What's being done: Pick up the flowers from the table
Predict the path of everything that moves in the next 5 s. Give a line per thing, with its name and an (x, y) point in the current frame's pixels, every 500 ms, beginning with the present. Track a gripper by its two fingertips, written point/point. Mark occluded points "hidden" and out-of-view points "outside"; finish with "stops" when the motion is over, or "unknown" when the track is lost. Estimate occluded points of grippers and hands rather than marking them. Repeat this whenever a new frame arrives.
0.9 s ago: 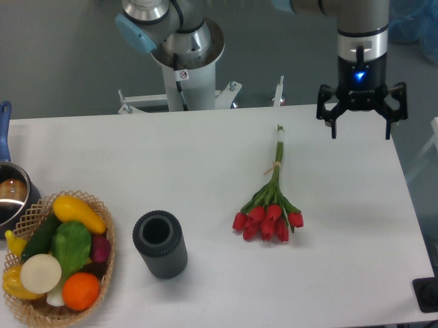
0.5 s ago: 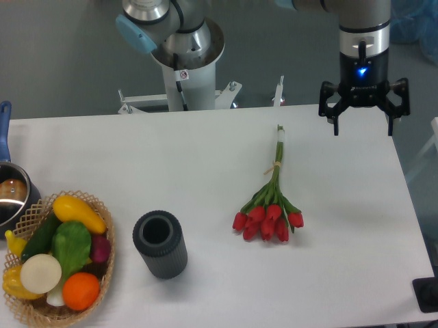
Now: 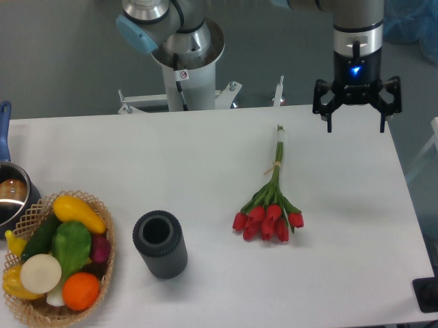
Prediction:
red tulip bouquet: (270, 200) (270, 200) (270, 200) (270, 200) (270, 200) (270, 200) (270, 200) (270, 200) (270, 200) (269, 200) (280, 203)
gripper: (379, 129)/(332, 129) (360, 129)/(316, 128) (329, 132)/(290, 128) (302, 161)/(268, 152) (296, 167)/(263, 157) (290, 172)/(258, 161) (289, 178)/(258, 166) (285, 178)/(259, 169) (280, 178)/(263, 172) (275, 177)/(269, 174) (281, 177)/(275, 175)

